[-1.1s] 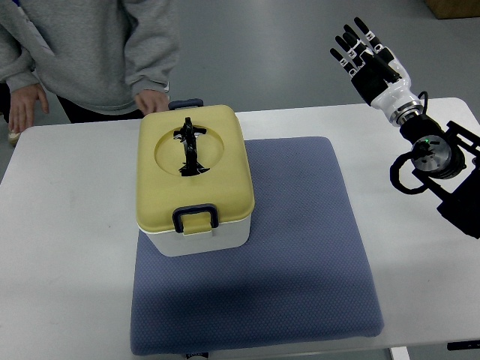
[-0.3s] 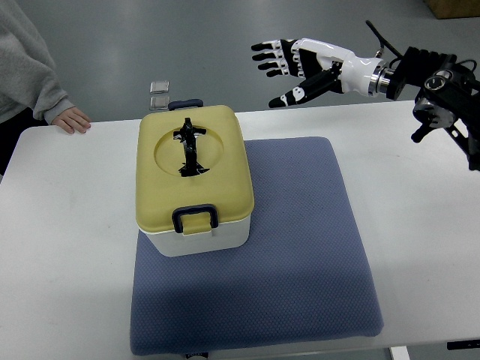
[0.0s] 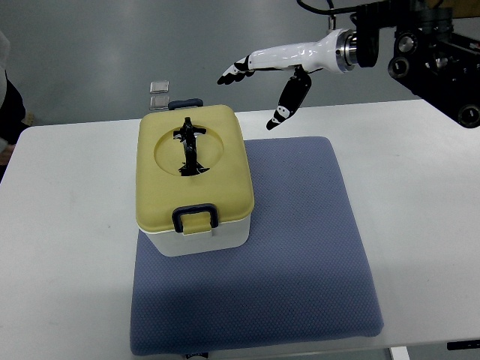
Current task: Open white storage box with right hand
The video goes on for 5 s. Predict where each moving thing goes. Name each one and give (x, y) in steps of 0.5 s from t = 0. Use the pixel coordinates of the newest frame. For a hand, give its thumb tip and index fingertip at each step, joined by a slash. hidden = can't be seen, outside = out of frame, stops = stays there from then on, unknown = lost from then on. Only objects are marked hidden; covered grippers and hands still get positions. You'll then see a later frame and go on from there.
yellow lid with black handle: (194, 167) (194, 167) (195, 167) (192, 166) (193, 158) (243, 121) (381, 109) (353, 155) (315, 188) (310, 199) (311, 200)
white and black robot hand: (268, 128)/(220, 83) (244, 137)/(190, 98) (214, 144)/(163, 99) (199, 135)/(165, 113) (191, 121)/(171, 116) (243, 89)/(221, 79) (379, 80)/(361, 71) (354, 134)/(338, 124) (313, 170)/(295, 160) (325, 197)/(294, 163) (325, 134)/(312, 101)

